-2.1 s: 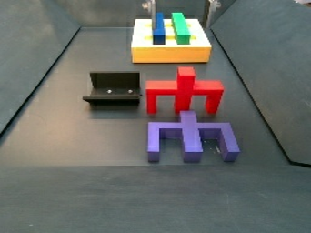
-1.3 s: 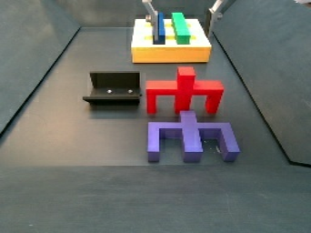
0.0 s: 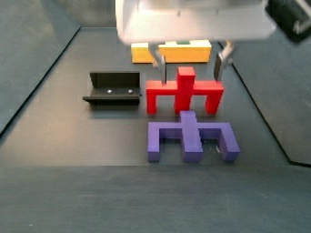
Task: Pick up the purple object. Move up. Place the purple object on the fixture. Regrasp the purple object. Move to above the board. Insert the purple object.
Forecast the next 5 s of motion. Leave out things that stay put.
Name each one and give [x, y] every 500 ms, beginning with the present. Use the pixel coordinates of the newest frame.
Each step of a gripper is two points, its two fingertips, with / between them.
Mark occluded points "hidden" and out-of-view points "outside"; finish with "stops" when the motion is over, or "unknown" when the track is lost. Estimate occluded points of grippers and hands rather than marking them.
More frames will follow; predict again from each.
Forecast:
purple three-legged block: [191, 137] [191, 137] [191, 137] [191, 137] [191, 135] [192, 130] [194, 123] [197, 109] [195, 97] [185, 90] [167, 61]
gripper: [164, 79]/[213, 77] [165, 99]/[210, 99] [168, 110]/[210, 110] [169, 118]/[208, 118] [179, 121]/[196, 121] [179, 116]/[197, 116] [180, 111]/[197, 111] [180, 102]/[198, 103] [183, 87]/[202, 87] [173, 76]/[193, 77] [152, 43]/[175, 43]

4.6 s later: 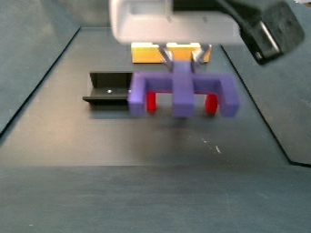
purple three-legged block: [183, 89] [163, 54] [146, 30] [136, 22] [127, 20] [118, 27] [112, 39] [106, 53] [101, 67] [99, 75] [99, 76]
gripper: [170, 74]/[190, 74] [148, 34]/[171, 35] [134, 11]/[157, 12] [128, 5]/[150, 6] [118, 2]/[139, 3] [107, 11]/[126, 11] [100, 27]/[117, 26] [95, 43]/[112, 42] [91, 50]/[107, 49] [90, 59]/[106, 59] [82, 59]/[117, 61]

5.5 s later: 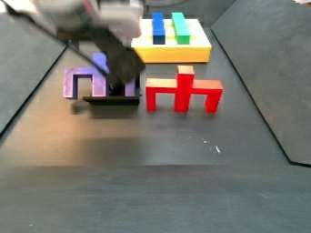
gripper: [77, 44]/[114, 46] [74, 42]/[111, 42] [72, 45]/[109, 43] [72, 43]/[108, 43] [74, 49]/[112, 49] [77, 46]/[114, 46] [76, 49]/[113, 49] [79, 55]/[116, 55] [79, 62]/[115, 63] [79, 64]/[114, 63] [89, 64]/[105, 64]

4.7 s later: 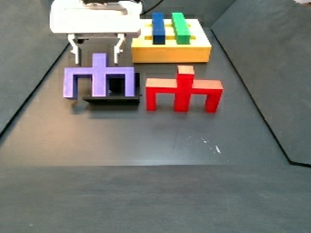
purple three-legged block: [99, 77] [97, 76] [97, 76] [97, 76] [85, 32] hidden hidden hidden hidden hidden hidden
gripper: [79, 64]/[114, 63] [89, 64]/[104, 64] [91, 63]/[106, 63] [90, 64]/[106, 63] [79, 24]/[97, 23] outside outside outside outside outside outside

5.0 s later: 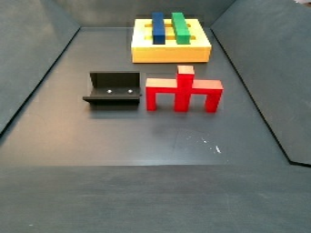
purple three-legged block: hidden hidden [167, 0] [167, 1] [167, 2] [168, 2] [171, 2] [168, 7] [169, 9] [168, 10] [167, 7]

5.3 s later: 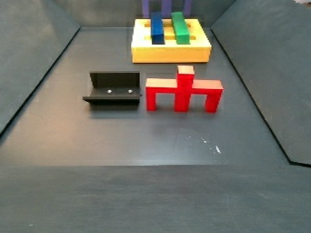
purple three-legged block: [167, 1] [167, 1] [168, 1] [169, 3] [169, 6] [168, 11] [169, 11] [169, 11] [168, 11] [168, 13] [169, 18]
gripper: outside outside outside outside outside outside outside outside [161, 0]/outside [161, 2]/[172, 2] [162, 8]/[173, 8]

